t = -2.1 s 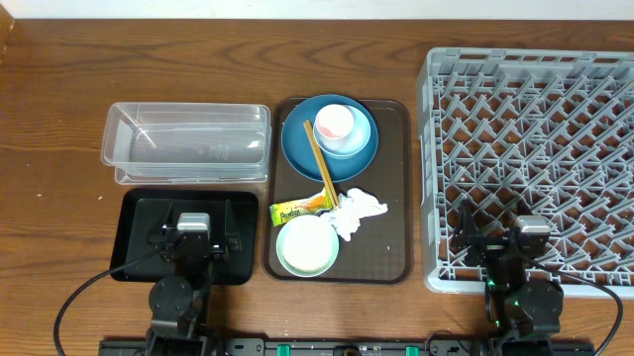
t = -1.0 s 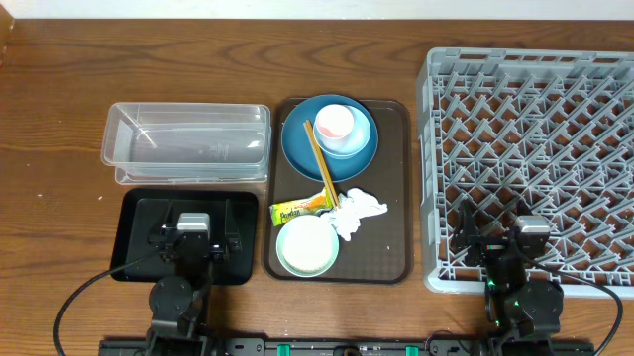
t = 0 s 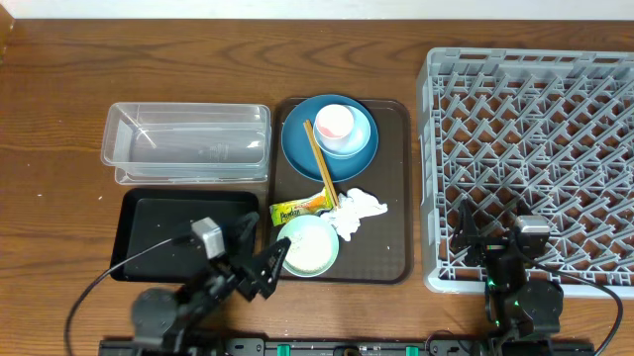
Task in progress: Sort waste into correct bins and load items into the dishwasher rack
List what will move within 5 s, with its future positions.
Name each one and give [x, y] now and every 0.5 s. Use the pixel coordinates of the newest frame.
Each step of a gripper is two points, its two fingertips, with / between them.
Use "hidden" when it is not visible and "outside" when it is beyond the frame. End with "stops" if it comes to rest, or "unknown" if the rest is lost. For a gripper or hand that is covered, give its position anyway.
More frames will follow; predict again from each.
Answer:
mint green bowl: [307, 245] [307, 245] [307, 245] [307, 245] [307, 245] [306, 244] [299, 246] [274, 239] [211, 235] [167, 247] [180, 235]
white rice: [307, 246] [307, 246] [307, 246] hidden hidden [306, 246] [301, 247] hidden [213, 236] [167, 247] [180, 236]
robot's left gripper: [257, 215]/[289, 242] [270, 219]/[300, 222] [312, 227]/[338, 219] [334, 252]/[335, 252] [331, 254]/[348, 256] [326, 256]/[341, 258] [331, 255]/[332, 255] [320, 242]/[322, 242] [240, 234]/[241, 234] [201, 246]/[202, 246] [211, 234]/[212, 234]

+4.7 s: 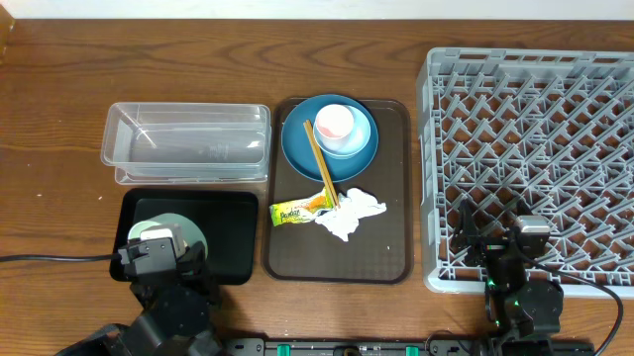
mint green bowl: [167, 247] [188, 226] [220, 213] [224, 216] [224, 218] [210, 218] [196, 218] [200, 206] [187, 191] stops
white rice: [167, 247] [188, 228] [221, 217] [220, 223] [216, 228] [197, 238] [178, 253] [184, 253] [188, 245] [189, 241] [189, 239]
robot's left gripper: [202, 245]/[203, 245] [225, 226]/[227, 226] [260, 211]/[261, 211] [251, 207]/[253, 207] [246, 212]/[247, 212] [208, 203]/[208, 203] [195, 204]/[195, 203] [196, 194]/[196, 193] [180, 180]/[180, 180] [171, 178]/[171, 177] [179, 178]/[179, 178]

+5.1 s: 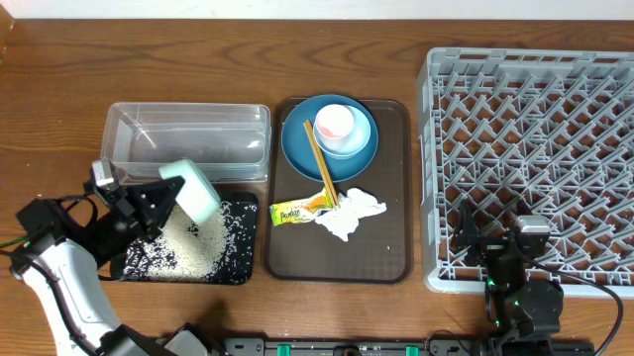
mint green bowl: [190, 191] [238, 220] [275, 228] [300, 240] [306, 244] stops
robot's left gripper: [183, 181]/[183, 180] [249, 212]/[250, 212] [297, 223]/[298, 223] [332, 239]/[333, 239] [333, 245]/[340, 245] [322, 223]/[340, 224] [299, 190]/[318, 185] [305, 186]/[324, 181] [312, 180]/[331, 174] [315, 186]/[330, 182] [318, 185]/[327, 183]

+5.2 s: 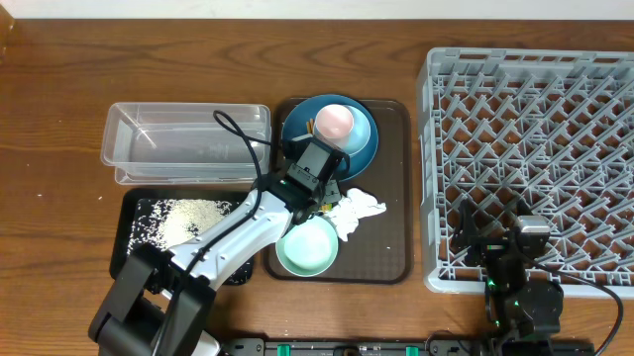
robot's left gripper: [318, 185]/[327, 183] [314, 184]/[326, 181] [309, 181]/[321, 178] [308, 177]/[320, 174] [298, 186]/[310, 184] [301, 182]/[313, 180] [319, 178]/[332, 178] [355, 208]/[373, 212] [343, 209]/[368, 214] [343, 209]/[367, 214] [349, 211]/[368, 216]

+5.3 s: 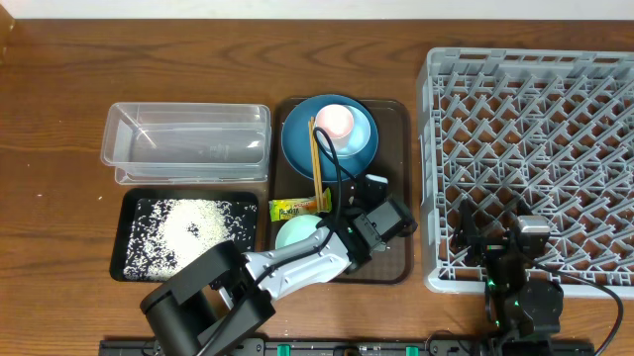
mint green bowl: [307, 245] [307, 245] [307, 245] [307, 245] [307, 245] [307, 245] [310, 246] [335, 250] [347, 251] stops
crumpled white napkin: hidden hidden hidden [266, 126] [246, 135] [225, 144] stops
robot's left gripper: [358, 214]/[378, 219] [365, 219]/[367, 219] [356, 168]/[358, 168] [229, 127]/[230, 126] [206, 136]/[237, 121] [238, 200]/[239, 200] [273, 227]/[276, 226] [300, 234]/[303, 233] [285, 220]/[308, 223] [278, 191]/[307, 215] [282, 194]/[301, 221]

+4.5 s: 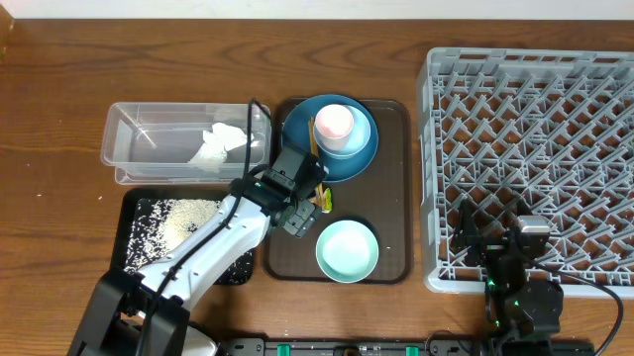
yellow-green snack wrapper: [301, 206] [301, 206] [303, 208] [302, 213] hidden [224, 109] [194, 136] [176, 152] stops
wooden chopsticks: [316, 164] [316, 164] [315, 164] [312, 161] [300, 165] stops
robot's left gripper: [278, 191]/[307, 215] [282, 194]/[301, 221] [284, 209]/[294, 225] [286, 233]/[286, 233] [277, 188]/[278, 189] [221, 135]/[227, 136] [188, 141]/[216, 139] [244, 118]/[269, 113] [301, 116]/[318, 109] [311, 124]/[329, 117] [310, 123]/[327, 116]

